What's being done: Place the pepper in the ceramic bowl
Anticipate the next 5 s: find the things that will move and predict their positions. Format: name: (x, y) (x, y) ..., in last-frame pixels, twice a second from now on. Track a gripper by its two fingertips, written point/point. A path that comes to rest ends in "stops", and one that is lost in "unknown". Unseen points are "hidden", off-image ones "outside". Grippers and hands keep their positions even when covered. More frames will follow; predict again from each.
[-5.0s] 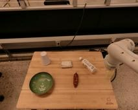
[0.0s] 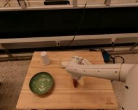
dark red pepper: (76, 80) (75, 79) (75, 78) (74, 77) (74, 77) (73, 76) (72, 75) (72, 74) (71, 73) (71, 72) (70, 71)
robot's right gripper: (81, 85)/(71, 76) (80, 86)/(70, 77) (80, 87)/(69, 78) (79, 87)/(69, 78) (79, 87)/(68, 78) (79, 87)/(68, 78) (78, 87)/(67, 78) (77, 86)/(67, 78) (75, 84)/(67, 78) (67, 80)/(65, 78) (62, 78)/(61, 78)

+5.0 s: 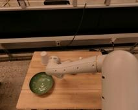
robot's right gripper: (62, 78)/(61, 78) (59, 79)/(57, 78) (61, 81)/(53, 76) (62, 81)/(51, 76) (62, 81)/(50, 76) (61, 81)/(50, 75) (61, 80)/(49, 75) (60, 80)/(49, 75) (60, 80)/(47, 75) (60, 79)/(47, 75) (59, 79)/(46, 74)

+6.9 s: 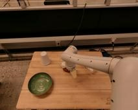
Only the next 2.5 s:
dark red pepper: (69, 70) (69, 70) (70, 70) (69, 73) (66, 72) (65, 71)
robot's right gripper: (74, 78)/(66, 68) (76, 79)/(69, 68) (75, 78)/(69, 69) (73, 74)/(71, 71) (70, 71)/(70, 71) (68, 69)/(67, 68)

